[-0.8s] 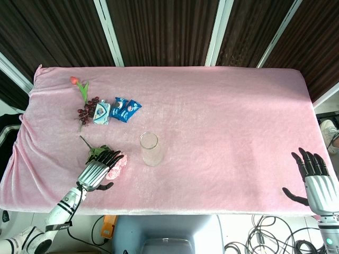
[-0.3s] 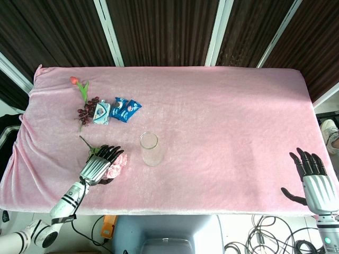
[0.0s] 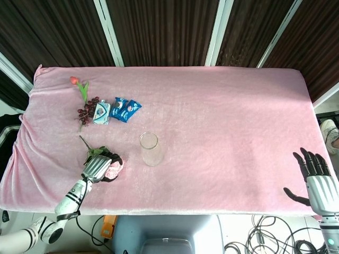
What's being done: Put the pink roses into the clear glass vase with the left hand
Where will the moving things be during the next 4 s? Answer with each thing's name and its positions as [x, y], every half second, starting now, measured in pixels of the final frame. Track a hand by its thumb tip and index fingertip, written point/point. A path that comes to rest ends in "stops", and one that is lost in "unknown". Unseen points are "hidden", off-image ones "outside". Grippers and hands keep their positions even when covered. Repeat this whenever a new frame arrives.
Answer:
pink rose bouquet: [106, 161] [101, 160] [94, 160] [111, 147] [133, 138] [138, 135] [144, 133] [152, 134] [156, 134]
left robot hand: [118, 175]/[122, 164] [116, 159]/[111, 157] [105, 150]/[102, 147] [128, 126]/[123, 123] [149, 115]/[142, 115] [152, 114]/[146, 114] [156, 117]/[155, 113] [160, 126]/[161, 106] [162, 132]/[156, 95]
right robot hand: [284, 188]/[294, 153] [284, 190]/[294, 154] [283, 193]/[292, 157] [281, 194]/[287, 158] [280, 194]/[286, 158] [284, 193]/[291, 157] [286, 192]/[295, 156] stops

